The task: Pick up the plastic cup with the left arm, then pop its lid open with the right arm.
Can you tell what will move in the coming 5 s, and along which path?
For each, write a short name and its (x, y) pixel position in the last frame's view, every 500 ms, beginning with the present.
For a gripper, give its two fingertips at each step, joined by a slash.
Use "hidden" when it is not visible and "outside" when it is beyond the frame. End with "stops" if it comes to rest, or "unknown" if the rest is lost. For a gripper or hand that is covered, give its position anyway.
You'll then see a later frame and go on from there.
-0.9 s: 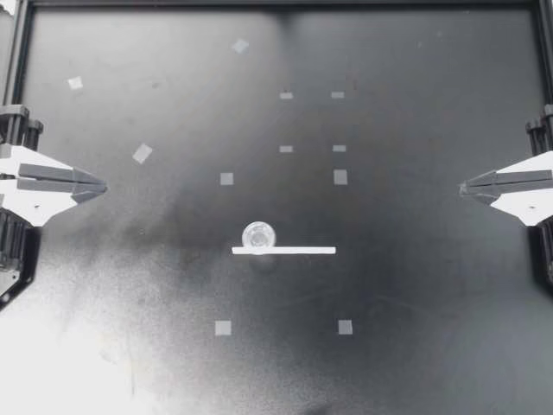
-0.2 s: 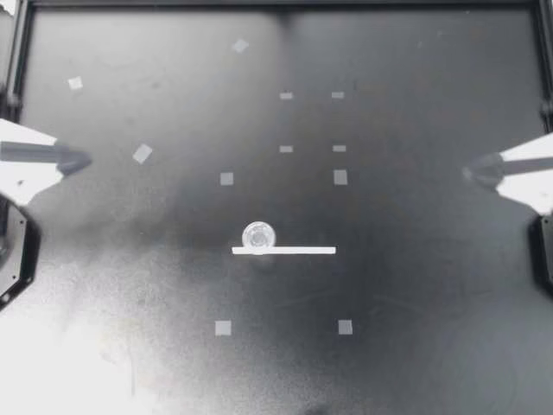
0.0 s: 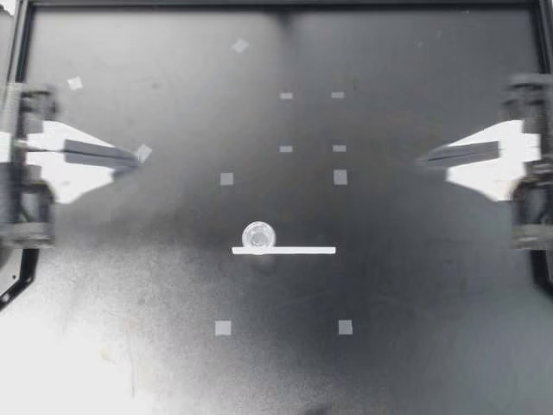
clear round plastic lid: (258, 237) (258, 237) (258, 237) (258, 237) (258, 237) (258, 237) (260, 237) (264, 239) (268, 240) (270, 239) (271, 232)
robot's left gripper: (122, 159)/(122, 159) (166, 173)/(166, 184) (188, 177)/(190, 210) (211, 196)/(214, 229) (219, 214)/(220, 248) (229, 214)/(230, 254) (239, 215)/(241, 255) (247, 215)/(249, 255) (252, 214)/(254, 254) (256, 219)/(257, 253) (255, 221)/(256, 247)
robot's right gripper: (435, 158)/(435, 158) (362, 179)/(362, 179) (321, 200)/(321, 200) (294, 217)/(294, 217) (280, 224)/(280, 224) (267, 231)/(267, 231) (268, 233)/(268, 233) (272, 236)/(272, 236) (279, 238)/(279, 238) (279, 238)/(279, 238) (283, 235)/(283, 235)

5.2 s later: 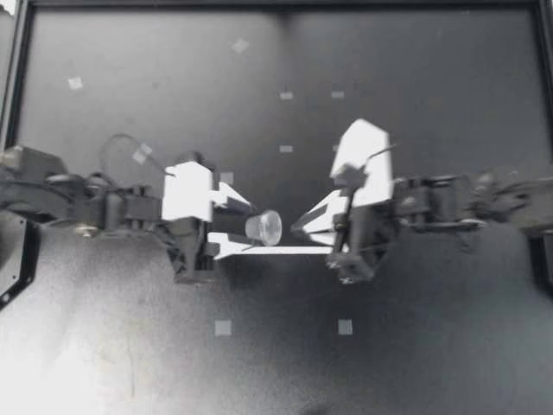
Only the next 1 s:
clear plastic cup: (262, 227) (240, 200) (245, 205)
clear round plastic lid: (271, 227) (245, 199) (212, 204)
robot's left gripper: (255, 213)/(256, 237) (228, 184)/(229, 208) (239, 190)/(239, 213)
robot's right gripper: (299, 225)/(299, 224) (302, 210)/(302, 206) (334, 189)/(290, 183)

